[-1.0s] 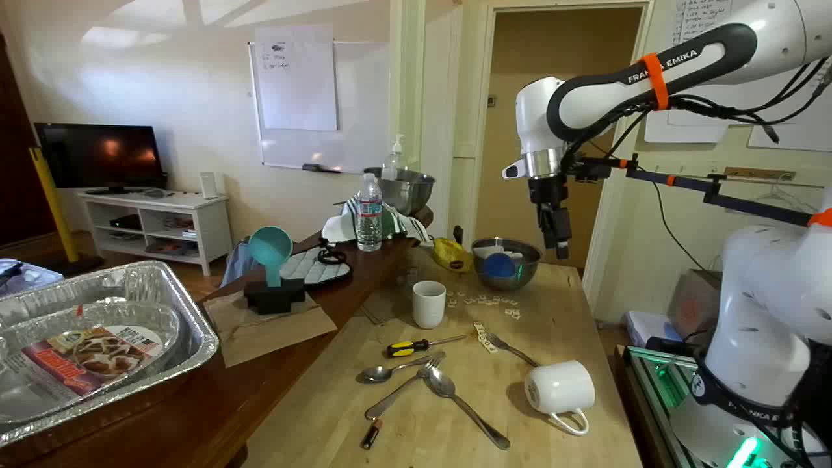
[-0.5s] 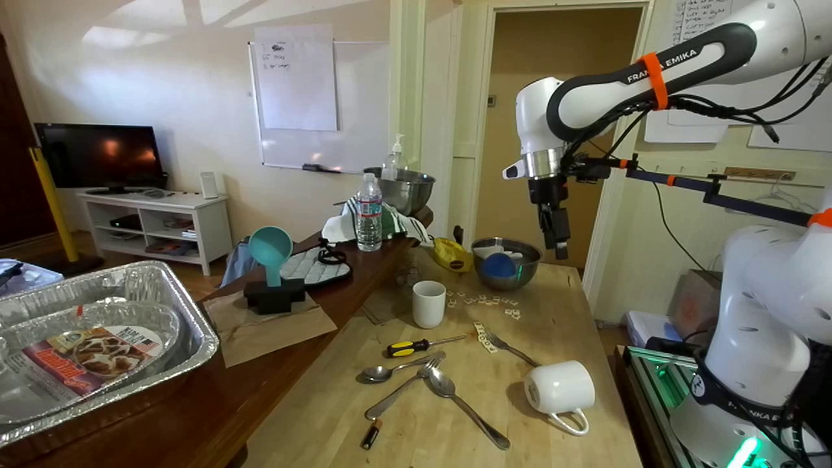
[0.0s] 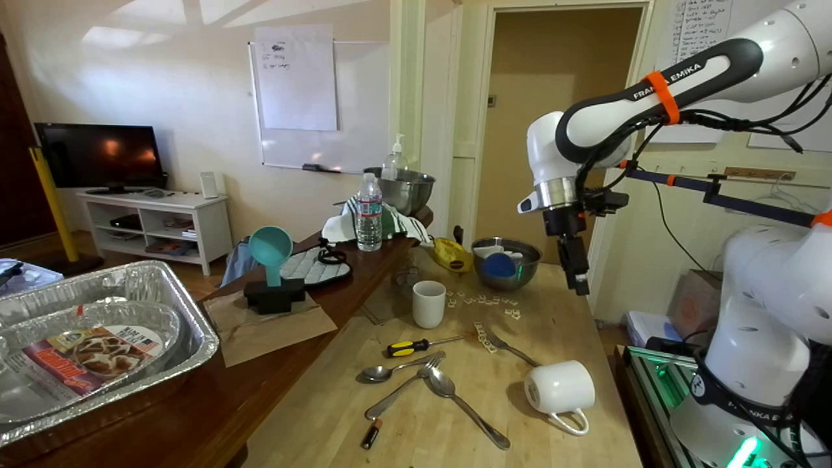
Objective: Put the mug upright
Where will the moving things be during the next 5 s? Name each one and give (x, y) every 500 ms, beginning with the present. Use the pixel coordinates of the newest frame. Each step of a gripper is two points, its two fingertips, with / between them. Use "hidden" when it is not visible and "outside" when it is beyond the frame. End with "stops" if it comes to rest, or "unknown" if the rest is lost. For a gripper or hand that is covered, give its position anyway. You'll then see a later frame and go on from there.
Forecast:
white ceramic mug: (560, 391) (560, 391) (560, 391) (560, 391) (560, 391) (559, 391) (557, 390) (555, 387) (547, 372) (553, 367) (546, 345)
gripper: (573, 287)/(582, 293) (580, 314)/(586, 317) (573, 319)/(576, 323) (586, 355)/(575, 356) (591, 369)/(569, 367) (571, 375)/(549, 369) (556, 375)/(539, 370) (548, 378)/(543, 376) (544, 375)/(542, 375) (552, 373)/(551, 373) (550, 351)/(551, 354)

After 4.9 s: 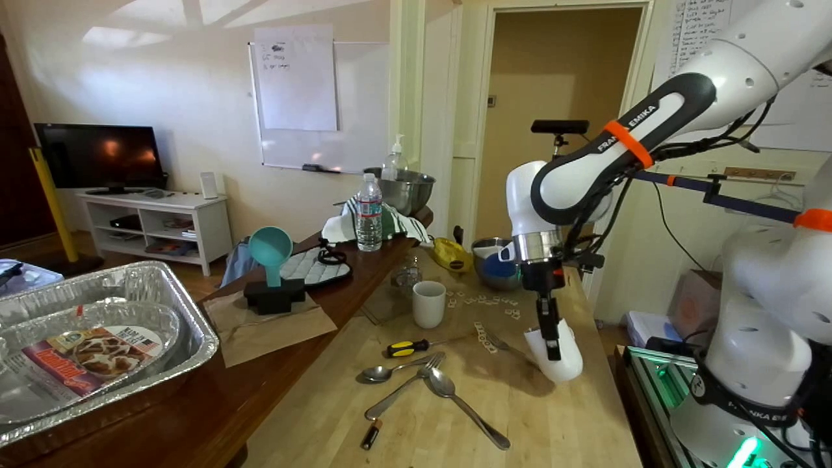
white ceramic mug: (554, 351) (525, 330) (487, 329) (466, 338) (449, 353) (438, 375) (435, 384) (432, 393) stops
gripper: (555, 358)/(555, 360) (530, 341)/(531, 345) (493, 346)/(495, 352) (487, 349)/(489, 355) (445, 373)/(447, 380) (441, 396)/(443, 403) (436, 407)/(438, 414) (434, 415)/(435, 421) (423, 409)/(427, 427) (424, 383)/(431, 419) (466, 314)/(475, 359)

